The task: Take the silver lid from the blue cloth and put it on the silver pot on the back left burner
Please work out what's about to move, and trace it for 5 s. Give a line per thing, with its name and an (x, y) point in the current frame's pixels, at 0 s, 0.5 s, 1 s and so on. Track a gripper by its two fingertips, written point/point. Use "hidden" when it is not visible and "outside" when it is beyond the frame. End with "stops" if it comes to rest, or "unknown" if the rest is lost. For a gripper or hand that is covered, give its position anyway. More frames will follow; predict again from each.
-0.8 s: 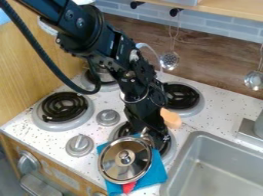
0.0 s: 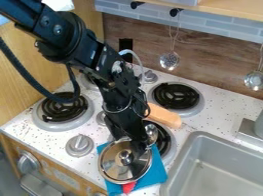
silver lid: (125, 160) (125, 160) (126, 160) (126, 161) (127, 161) (127, 162) (132, 157) (141, 139) (141, 114) (132, 101) (127, 88)
black robot gripper: (119, 140)/(139, 155) (123, 145)/(142, 159) (125, 149)/(143, 162) (124, 152)/(141, 164) (123, 155)/(139, 166) (123, 158)/(135, 166) (128, 154)/(136, 159) (137, 136)/(145, 141) (135, 112)/(145, 115) (125, 99)/(136, 101) (121, 86)/(131, 87)

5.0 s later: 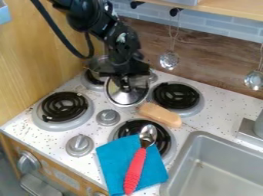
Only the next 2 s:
silver lid: (127, 88) (114, 81) (104, 70) (106, 67) (108, 62)
black robot gripper: (121, 86)/(131, 87) (108, 80)/(117, 80) (99, 70)/(108, 70) (101, 68)/(111, 67) (101, 63)/(113, 62)

